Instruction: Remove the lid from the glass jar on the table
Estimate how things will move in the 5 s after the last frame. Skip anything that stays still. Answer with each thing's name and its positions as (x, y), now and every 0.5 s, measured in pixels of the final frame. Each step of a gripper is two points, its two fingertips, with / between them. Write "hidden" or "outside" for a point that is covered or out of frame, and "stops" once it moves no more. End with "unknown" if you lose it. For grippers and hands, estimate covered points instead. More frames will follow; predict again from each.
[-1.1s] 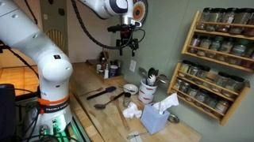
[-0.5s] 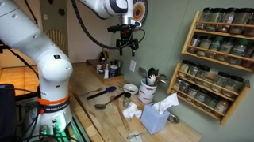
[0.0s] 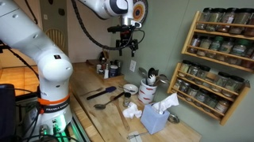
gripper: (133, 57)/(122, 56) (130, 72)/(120, 69) (135, 79)/(125, 76) (133, 89)/(124, 84) (132, 89)/(123, 85) (130, 93)/(121, 88) (130, 95)/(122, 90) (131, 97)/(122, 92) (131, 97)/(124, 93) (131, 97)/(126, 94) (131, 95)/(126, 92)

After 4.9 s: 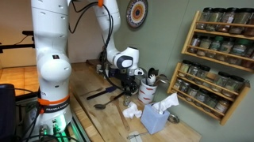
black jar lid: (128, 93) (127, 90) (118, 85) (109, 79) (105, 78) (103, 80) (101, 83) (102, 84) stops
gripper: (131, 96)/(125, 93) (131, 92)/(125, 90) (119, 85)/(114, 83) (112, 81)/(107, 79) (108, 79)/(103, 78) (105, 82)/(100, 80) (103, 85)/(98, 84) (105, 86)/(100, 86) (106, 86)/(101, 85) (107, 83)/(98, 82) (109, 79)/(100, 77)

